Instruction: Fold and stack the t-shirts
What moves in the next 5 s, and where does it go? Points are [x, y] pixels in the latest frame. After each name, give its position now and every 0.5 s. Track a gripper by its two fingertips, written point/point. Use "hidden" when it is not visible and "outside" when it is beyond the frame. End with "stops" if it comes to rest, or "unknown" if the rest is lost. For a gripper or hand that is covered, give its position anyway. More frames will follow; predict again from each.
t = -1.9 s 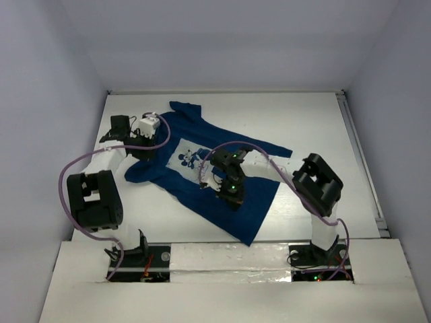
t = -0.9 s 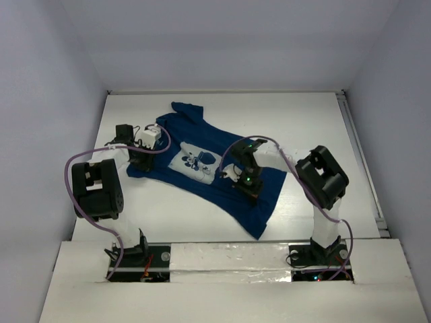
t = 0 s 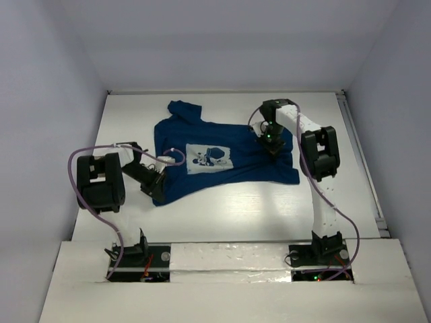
blue Mickey Mouse t-shirt: [215, 152] [217, 153] [218, 154] [218, 154] [218, 154] [220, 153] [222, 153] [223, 151] stops
left gripper: [160, 201]/[163, 200] [162, 189]/[167, 187] [161, 188]/[167, 186] [157, 196]/[164, 196] [157, 198]/[162, 198] [161, 186]/[165, 186] [165, 172]/[169, 170] [165, 157]/[172, 154] [161, 151]/[171, 147] [153, 173]/[164, 170] [155, 180]/[163, 179]
right gripper: [272, 156]/[276, 155] [275, 162]/[280, 160] [276, 171]/[282, 168] [274, 177]/[280, 174] [271, 177]/[277, 174] [271, 177]/[276, 174] [271, 177]/[277, 174] [271, 179]/[276, 175] [270, 180]/[275, 177] stops

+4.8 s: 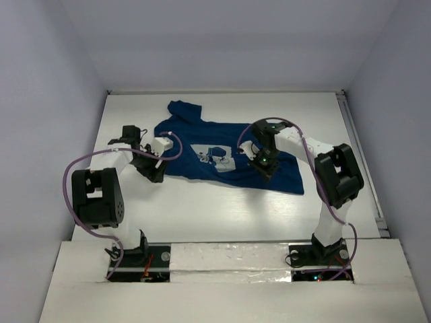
blue Mickey Mouse t-shirt: [224, 150] [225, 150] [225, 150] [225, 149] [224, 148] [224, 148] [224, 148] [224, 148] [223, 148] [220, 157] [218, 165]
left gripper: [153, 182]/[162, 181] [157, 177]/[165, 176] [161, 171]/[167, 171] [169, 154]/[174, 154] [179, 136]/[183, 135] [181, 141]/[185, 141] [180, 147]/[184, 146] [180, 151]/[184, 151] [174, 173]/[177, 172] [156, 199]/[160, 198] [150, 205]/[155, 205]
right gripper: [267, 181]/[272, 178] [268, 183]/[273, 179] [269, 184]/[274, 181] [271, 183]/[277, 181] [274, 183]/[284, 183] [277, 189]/[292, 192] [277, 197]/[292, 202] [284, 197]/[294, 201] [290, 193]/[296, 194] [299, 197]/[304, 199] [297, 195]/[305, 197]

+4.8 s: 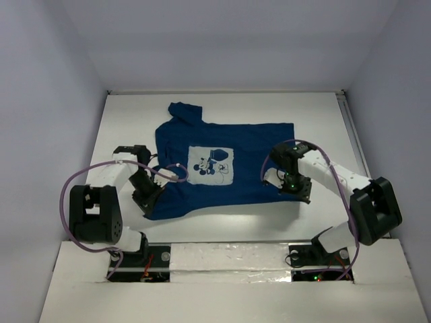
left gripper: [145, 216]/[149, 215] [158, 188]/[165, 189] [165, 168]/[172, 169] [170, 149]/[177, 149] [175, 130]/[182, 130] [184, 127]/[189, 126] [156, 114]/[165, 114] [175, 116]/[184, 116] [181, 129]/[187, 129] [185, 132]/[189, 132] [182, 121]/[186, 121]
right gripper: [304, 201]/[309, 203] [286, 185]/[298, 189] [277, 170]/[289, 171] [271, 156]/[281, 154] [265, 141]/[273, 136] [265, 139]/[273, 133] [263, 143]/[272, 137] [264, 147]/[274, 141] [264, 147]/[274, 141] stops

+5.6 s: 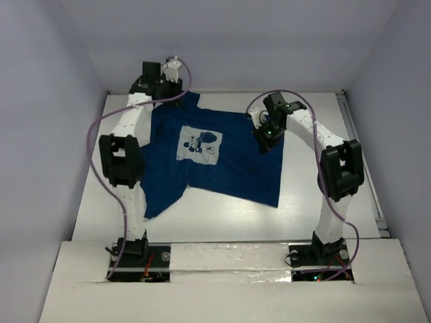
left gripper: [174, 106]/[181, 106] [161, 154]/[170, 147] [153, 188]/[166, 177] [154, 198]/[169, 187] [153, 201]/[168, 190] [153, 200]/[168, 189] [153, 199]/[168, 188] [153, 198]/[168, 186] [153, 196]/[168, 185] [153, 196]/[168, 185] [153, 203]/[168, 191]
right gripper: [261, 153]/[272, 147] [259, 176]/[274, 176] [255, 198]/[273, 201] [254, 211]/[272, 213] [253, 209]/[272, 211] [253, 207]/[271, 210] [253, 207]/[271, 210] [250, 205]/[269, 208] [246, 202]/[265, 205] stops

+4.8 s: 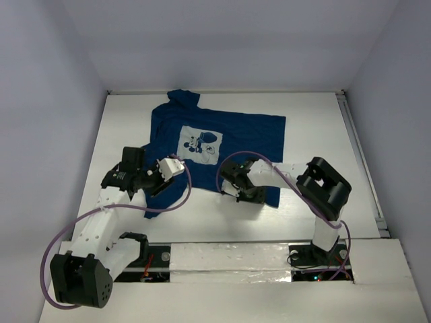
blue Mickey Mouse t-shirt: [208, 152] [208, 152] [208, 152] [208, 152] [208, 153] [209, 153] [209, 153] [209, 153] [210, 150] [211, 147] [212, 144]
left gripper: [153, 196]/[168, 185] [155, 208]/[171, 198] [160, 212]/[177, 204] [167, 209]/[181, 202] [171, 201]/[177, 198] [168, 197]/[172, 195] [164, 199]/[168, 198] [161, 197]/[165, 196] [162, 182]/[166, 180] [170, 160]/[174, 159] [174, 150]/[178, 148]
right gripper: [245, 201]/[263, 204] [250, 198]/[261, 201] [255, 196]/[259, 197] [255, 196]/[259, 197] [256, 197]/[261, 197] [261, 196]/[266, 197] [268, 194]/[272, 195] [270, 192]/[274, 193] [268, 188]/[273, 189] [270, 182]/[275, 183] [270, 175]/[275, 176]

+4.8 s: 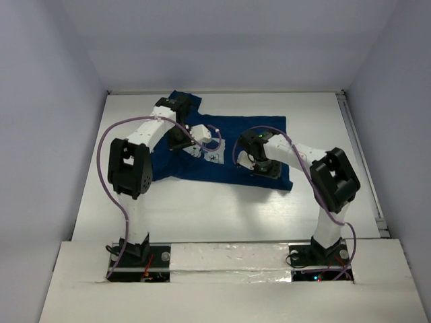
left gripper: [174, 151]/[178, 150] [175, 147]/[179, 145] [170, 149]/[184, 146] [163, 155]/[176, 151] [156, 160]/[169, 156] [154, 162]/[164, 159] [157, 160]/[161, 159] [157, 153]/[161, 152] [159, 139]/[163, 138] [161, 130]/[165, 129] [162, 129]/[166, 127]
right gripper: [271, 178]/[275, 178] [269, 171]/[273, 172] [268, 166]/[273, 166] [268, 165]/[273, 165] [268, 164]/[273, 165] [268, 164]/[273, 164] [267, 164]/[272, 165] [267, 164]/[272, 164] [267, 160]/[272, 161] [267, 155]/[271, 156] [265, 153]/[269, 154]

